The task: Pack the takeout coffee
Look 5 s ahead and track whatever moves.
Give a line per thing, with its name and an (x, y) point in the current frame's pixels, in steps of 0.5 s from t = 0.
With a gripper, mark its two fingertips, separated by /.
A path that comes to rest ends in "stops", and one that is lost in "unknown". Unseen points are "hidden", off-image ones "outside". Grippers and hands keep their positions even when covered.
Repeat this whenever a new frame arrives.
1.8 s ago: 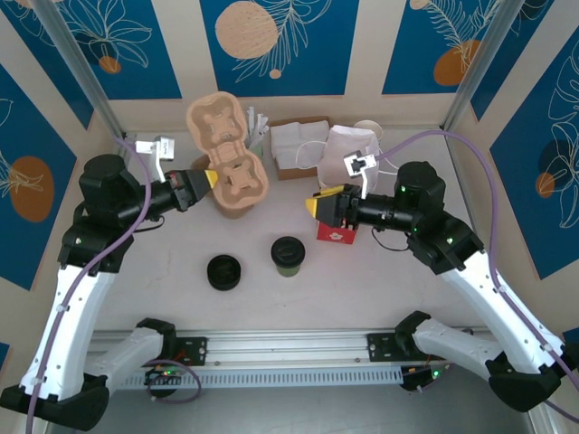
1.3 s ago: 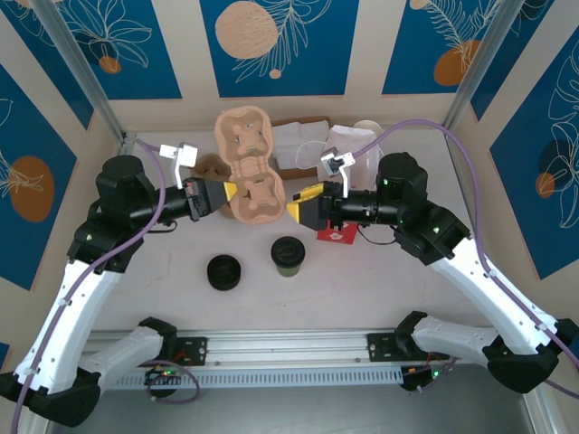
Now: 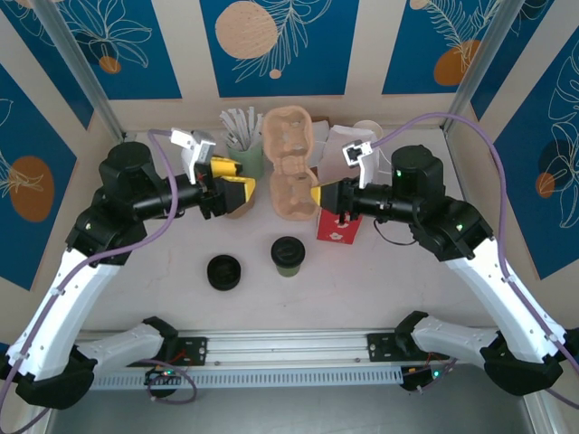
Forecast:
brown pulp cup carrier: (291, 163) (298, 173) (292, 180) (290, 182) (293, 177) (298, 171) (302, 165) (307, 163) (316, 165) (327, 175) (334, 186)
red and white paper bag: (346, 183) (346, 183) (346, 183) (346, 183) (346, 183) (346, 183) (346, 183) (348, 181) (349, 178) (350, 193) (349, 208)
robot's left gripper: (243, 169)/(255, 182) (274, 154)/(284, 181) (287, 169)/(292, 202) (290, 174)/(294, 197) (292, 175)/(296, 190) (299, 165)/(302, 179) (304, 155)/(309, 169) (309, 153)/(314, 166) (314, 153)/(318, 166) (330, 166)/(333, 178) (343, 180)/(345, 190)
robot's right gripper: (313, 191)/(314, 191) (323, 195)/(323, 195) (310, 199)/(311, 200) (307, 201)/(307, 201) (307, 200)/(309, 200) (355, 177)/(366, 182) (377, 168)/(390, 176) (375, 168)/(387, 175) (377, 172)/(377, 172) (379, 184)/(380, 184) (382, 209)/(382, 209)

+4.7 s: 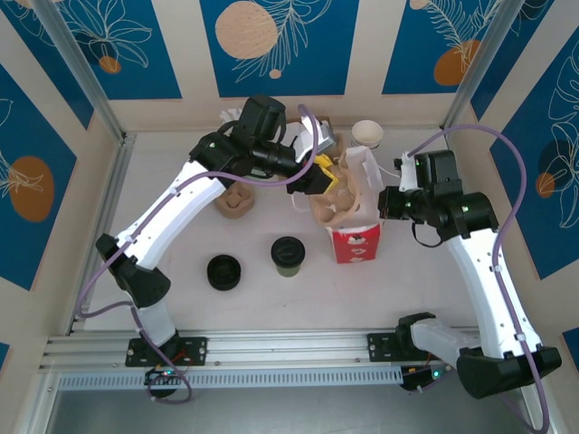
brown pulp cup carrier: (331, 180) (336, 190) (342, 200) (341, 207) (339, 209) (340, 208) (341, 206) stops
red and white paper bag: (350, 204) (348, 210) (346, 216) (344, 221) (343, 222) (344, 222) (346, 220) stops
robot's left gripper: (335, 172)/(338, 183) (349, 189)/(351, 198) (349, 201)/(350, 208) (345, 204)/(348, 212) (343, 212)/(345, 219) (343, 210)/(346, 217) (342, 207)/(346, 214) (344, 204)/(348, 210) stops
robot's right gripper: (382, 200)/(382, 200) (380, 211)/(381, 211) (379, 212)/(379, 212) (372, 217)/(372, 217) (371, 219)/(371, 219) (372, 219)/(372, 219) (372, 224)/(382, 226) (368, 239)/(377, 244) (367, 233)/(372, 237) stops

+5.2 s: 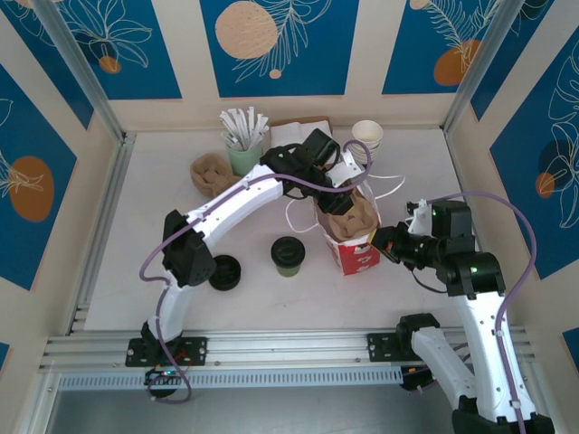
brown pulp cup carrier: (345, 204) (345, 204) (345, 203) (346, 203) (346, 204) (346, 206) (347, 209) (349, 210) (354, 214) stops
robot's left gripper: (344, 201)/(349, 207) (346, 202)/(350, 210) (347, 203)/(351, 211) (348, 206)/(351, 214) (348, 208)/(351, 216) (346, 211)/(349, 219) (345, 216)/(347, 225) (351, 217)/(354, 226) (359, 222)/(361, 232) stops
robot's right gripper: (369, 238)/(370, 238) (370, 234)/(374, 238) (379, 206)/(391, 214) (377, 195)/(389, 201) (374, 195)/(384, 199) (381, 196)/(382, 197) (377, 199)/(378, 199) (387, 206)/(388, 206) (392, 209)/(392, 209) stops

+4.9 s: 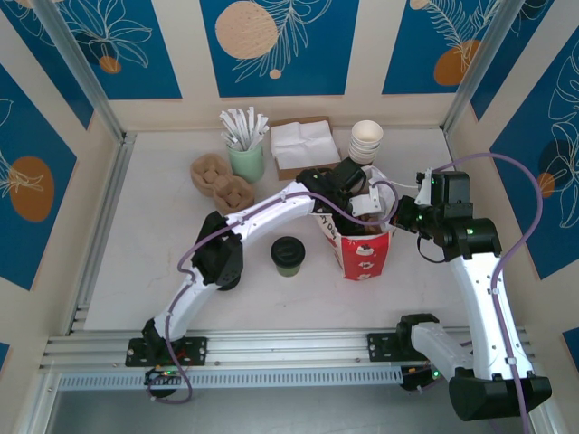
brown pulp cup carrier: (355, 216) (351, 220) (347, 223) (344, 227) stops
robot's left gripper: (360, 225)/(362, 236) (359, 221)/(363, 241) (361, 208)/(366, 234) (363, 193)/(372, 219) (345, 167)/(359, 195) (316, 177)/(332, 203) (305, 177)/(321, 204) (304, 180)/(320, 207) (301, 179)/(318, 207) (301, 178)/(318, 205) (304, 177)/(322, 203)
robot's right gripper: (395, 210)/(395, 210) (395, 210)/(396, 210) (394, 210)/(395, 210) (392, 212)/(393, 212) (389, 202)/(407, 210) (408, 172)/(430, 177) (385, 169)/(401, 172) (379, 183)/(389, 184) (379, 189)/(379, 189) (380, 195)/(381, 195) (379, 195)/(380, 195)

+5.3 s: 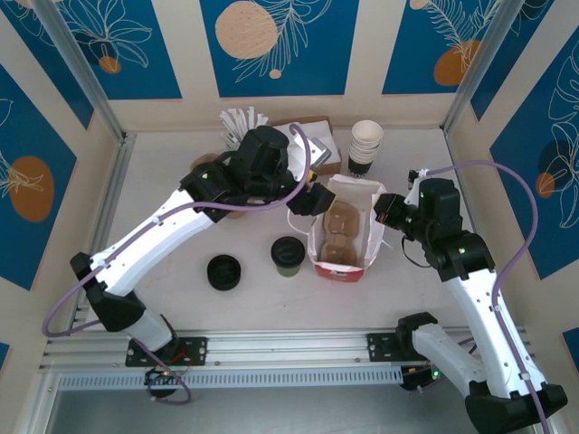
brown pulp cup carrier: (340, 236) (340, 249) (339, 251) stops
red and white paper bag: (346, 228) (340, 242) stops
robot's left gripper: (316, 179)/(334, 197) (345, 210)/(359, 219) (339, 230)/(350, 238) (337, 236)/(347, 244) (331, 235)/(343, 243) (328, 244)/(341, 252) (328, 247)/(342, 256) (331, 249)/(346, 257) (332, 249)/(346, 257) (342, 239)/(357, 248) (353, 215)/(369, 224)
robot's right gripper: (379, 200)/(379, 200) (378, 207)/(379, 207) (384, 210)/(384, 211) (382, 209)/(383, 209) (380, 212)/(380, 212) (380, 213)/(381, 214) stops

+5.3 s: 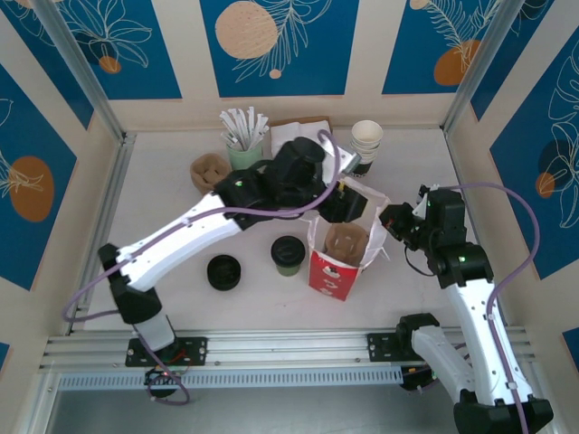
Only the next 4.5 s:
brown pulp cup carrier: (341, 255) (344, 239) (345, 238) (346, 238) (346, 248) (351, 254) stops
red and white paper bag: (345, 239) (347, 231) (350, 231) (352, 231) (354, 241) (356, 238) stops
robot's left gripper: (346, 190)/(364, 202) (314, 156)/(333, 170) (314, 150)/(335, 166) (262, 180)/(289, 193) (246, 224)/(272, 233) (269, 239)/(294, 251) (277, 242)/(303, 258) (275, 240)/(301, 257) (277, 243)/(301, 257) (276, 245)/(300, 259)
robot's right gripper: (383, 212)/(383, 212) (381, 205)/(382, 205) (380, 215)/(380, 215) (383, 210)/(384, 210) (393, 215)/(394, 216) (399, 215)/(399, 215) (398, 212)/(399, 212) stops

